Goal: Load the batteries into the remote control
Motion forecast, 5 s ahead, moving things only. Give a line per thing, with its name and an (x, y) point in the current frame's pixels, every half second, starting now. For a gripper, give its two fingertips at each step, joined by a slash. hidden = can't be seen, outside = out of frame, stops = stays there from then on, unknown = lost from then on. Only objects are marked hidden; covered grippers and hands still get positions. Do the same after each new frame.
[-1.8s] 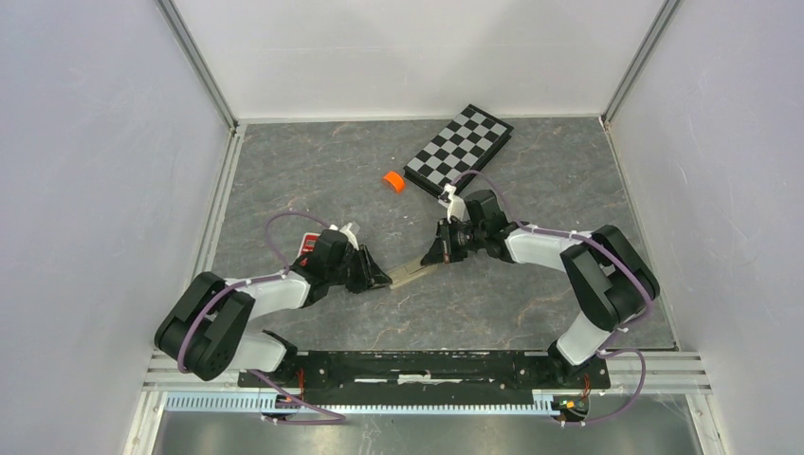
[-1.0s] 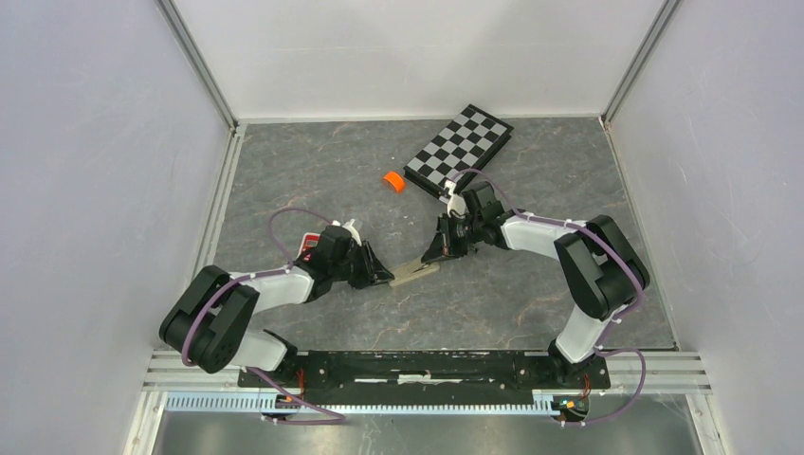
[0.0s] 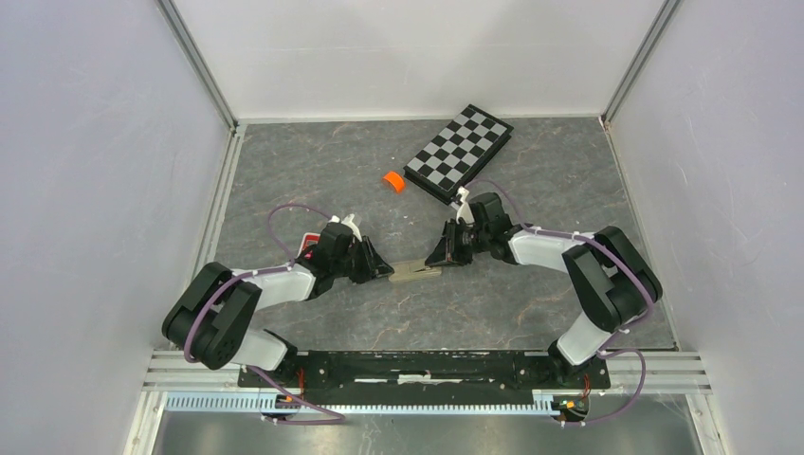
beige remote control: (415, 270) (415, 270) (415, 270) (415, 270) (415, 270) (415, 270) (415, 270) (415, 270) (415, 270) (409, 253) hidden
robot's left gripper: (388, 272)/(392, 270) (387, 271)/(392, 269) (387, 270)/(391, 268) (386, 270)/(391, 268) (385, 270)/(390, 268) (385, 270)/(389, 268) (384, 270)/(388, 268) (358, 246)/(381, 237) (309, 225)/(338, 209) (293, 235)/(322, 216) (293, 246)/(321, 227)
robot's right gripper: (427, 263)/(429, 263) (430, 260)/(437, 261) (427, 255)/(429, 255) (432, 273)/(432, 273) (425, 268)/(427, 268) (427, 264)/(427, 264) (429, 262)/(429, 262) (412, 249)/(428, 231) (415, 279)/(421, 251) (411, 265)/(417, 250) (409, 222)/(421, 212)

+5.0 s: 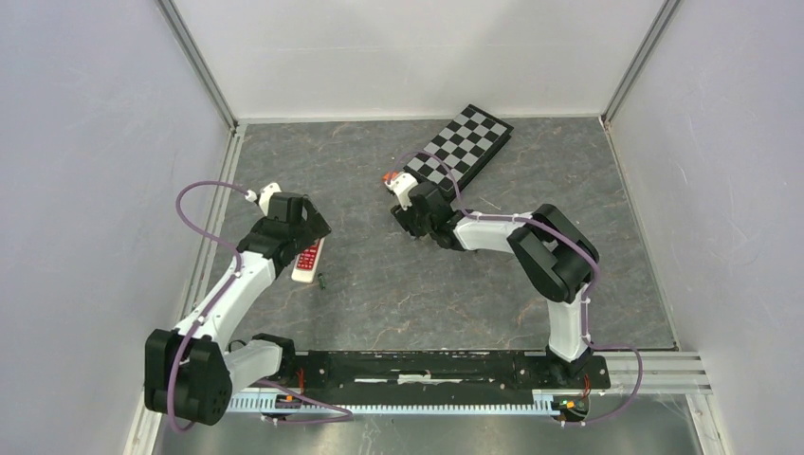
white remote with red keypad: (308, 256) (308, 256) (309, 256) (315, 253) (318, 249) (331, 240) (349, 232) (362, 229) (383, 220) (400, 207) (395, 207)
small dark green battery: (322, 280) (322, 280) (322, 280) (336, 278) (344, 278) stops
robot's left gripper: (293, 245)/(322, 226) (291, 253)/(319, 234) (298, 260)/(326, 244) (303, 257)/(326, 246) (310, 255)/(329, 247) (314, 244)/(333, 236) (353, 233)/(368, 223) (359, 230)/(372, 220) (347, 225)/(370, 209) (348, 211)/(370, 195) (367, 218)/(380, 196)
robot's right gripper: (408, 223)/(420, 212) (407, 220)/(428, 206) (411, 215)/(434, 203) (412, 231)/(433, 221) (406, 252)/(424, 242) (394, 265)/(415, 253) (365, 251)/(383, 243) (364, 246)/(370, 244) (393, 236)/(395, 235) (416, 222)/(418, 219) (408, 219)/(410, 217)

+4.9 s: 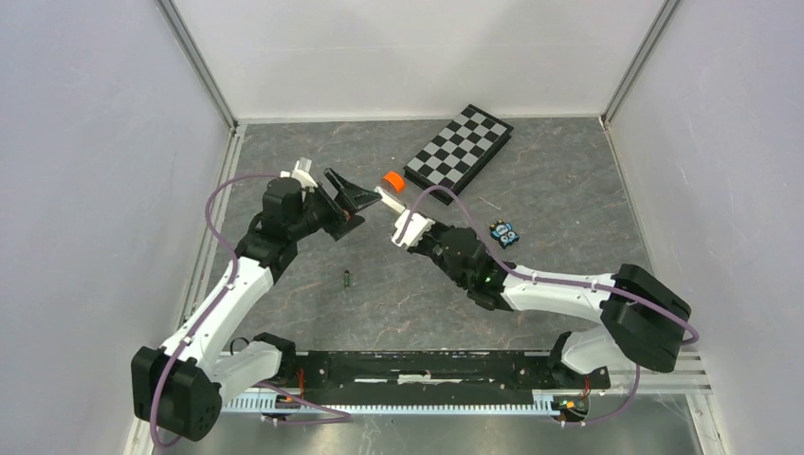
white remote with red keypad: (397, 205) (390, 211) (383, 217) (385, 214) (383, 211) (385, 219) (387, 227) (370, 223) (311, 222) (272, 239) (267, 244)
robot's left gripper: (364, 217)/(379, 196) (373, 225)/(381, 208) (378, 222)/(380, 219) (380, 219)/(383, 218) (375, 211)/(377, 210) (377, 220)/(380, 221) (381, 225)/(383, 227) (383, 219)/(384, 220) (309, 215)/(314, 213) (270, 230)/(275, 227) (271, 233)/(275, 231)
robot's right gripper: (412, 216)/(414, 213) (399, 223)/(400, 220) (393, 234)/(407, 209) (413, 225)/(436, 202) (410, 237)/(426, 226) (405, 238)/(414, 228) (408, 230)/(408, 230) (404, 230)/(404, 228) (369, 246)/(386, 236) (336, 279)/(354, 266) (346, 276)/(353, 270)

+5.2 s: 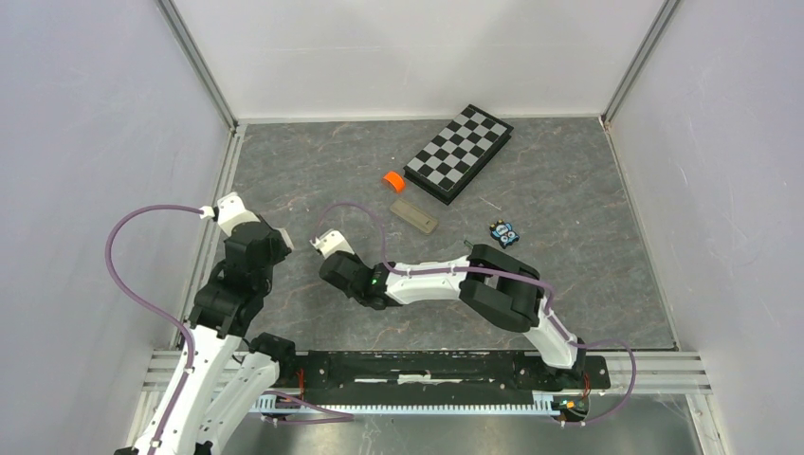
white remote with red keypad: (268, 245) (303, 234) (338, 222) (371, 210) (372, 207) (373, 206) (326, 204) (280, 170) (241, 156) hidden hidden
small dark green battery: hidden hidden (410, 222) (427, 201) (404, 209) (344, 242) (310, 186) hidden (261, 175) hidden hidden
robot's left gripper: (271, 235)/(276, 232) (278, 233)/(283, 230) (342, 213)/(345, 213) (368, 200)/(370, 201) (368, 199)/(369, 200) (368, 197)/(369, 198) (321, 197)/(325, 194) (278, 168)/(281, 164) (226, 148)/(229, 144) (228, 155)/(230, 152) (228, 162)/(231, 158)
robot's right gripper: (349, 274)/(352, 272) (380, 270)/(380, 270) (413, 223)/(413, 223) (429, 202)/(429, 202) (427, 207)/(427, 207) (418, 193)/(418, 193) (407, 225)/(414, 221) (406, 232)/(415, 227) stops

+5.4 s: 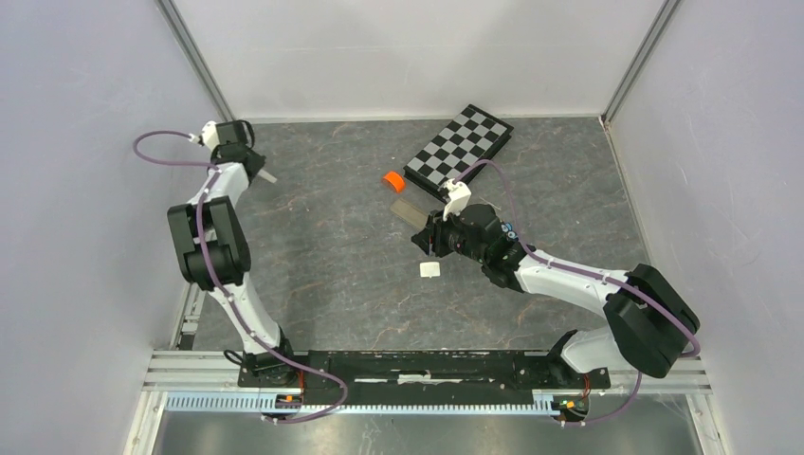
white remote with red keypad: (256, 168) (326, 210) (358, 236) (358, 243) stops
robot's left gripper: (254, 168)/(257, 164) (322, 207)/(325, 203) (354, 236)/(361, 228) (319, 253)/(341, 231) (251, 194)/(271, 177) (216, 189)/(226, 181) (214, 193)/(220, 189) (216, 199)/(223, 195) stops

